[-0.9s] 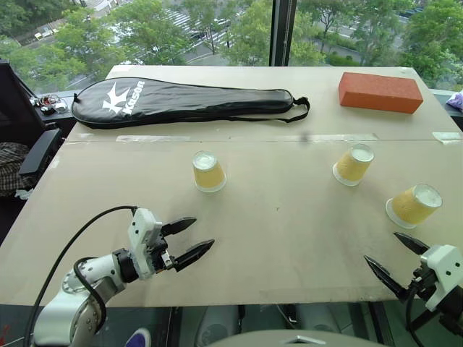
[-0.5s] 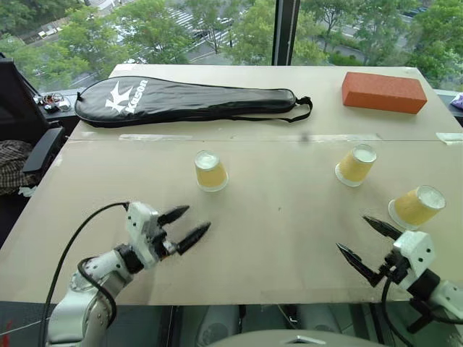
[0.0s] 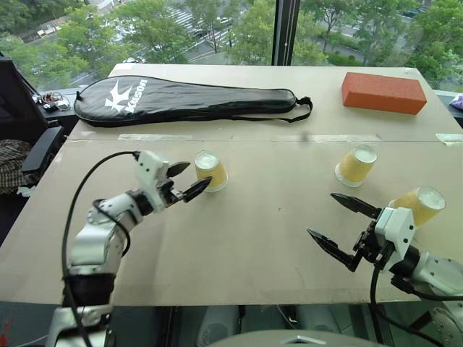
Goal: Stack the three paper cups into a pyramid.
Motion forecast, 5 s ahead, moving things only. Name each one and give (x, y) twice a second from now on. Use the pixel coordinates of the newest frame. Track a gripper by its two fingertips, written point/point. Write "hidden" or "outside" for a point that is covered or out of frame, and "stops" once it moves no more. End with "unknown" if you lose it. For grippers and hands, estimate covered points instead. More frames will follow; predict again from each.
yellow paper cup: (211, 172) (225, 176) (245, 190) (253, 195) stops
yellow paper cup: (415, 207) (415, 207) (415, 207) (415, 207) (415, 207) (385, 201) (325, 199) (297, 199) (293, 198) stops
left gripper: (190, 163)/(213, 177) (219, 168)/(237, 179) (248, 176)/(259, 198) (247, 187)/(254, 217) (248, 195)/(251, 233) (242, 197)/(247, 235) (224, 200)/(231, 235) (217, 204)/(224, 239) (216, 206)/(224, 241) (216, 203)/(224, 238) (216, 200)/(225, 234)
right gripper: (307, 229)/(331, 194) (310, 234)/(338, 204) (316, 236)/(346, 205) (360, 216)/(400, 196) (397, 203)/(432, 193) (377, 201)/(403, 191) (320, 201)/(339, 187) (292, 201)/(308, 185) (287, 200)/(304, 184) (283, 208)/(306, 182) (298, 200)/(320, 173)

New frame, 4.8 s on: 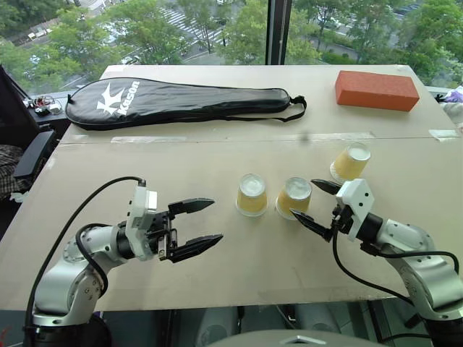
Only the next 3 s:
yellow paper cup: (352, 165) (352, 165) (352, 165) (353, 163) (343, 153) (308, 152) (279, 170)
left gripper: (215, 201)/(224, 235) (217, 199)/(227, 233) (220, 197)/(230, 232) (220, 198)/(230, 232) (216, 193)/(227, 227) (205, 186)/(216, 220) (198, 192)/(204, 227)
right gripper: (289, 209)/(310, 181) (310, 187)/(336, 162) (332, 166)/(361, 143) (344, 154)/(373, 140) (333, 148)/(358, 135) (297, 153)/(320, 127) (269, 174)/(287, 142)

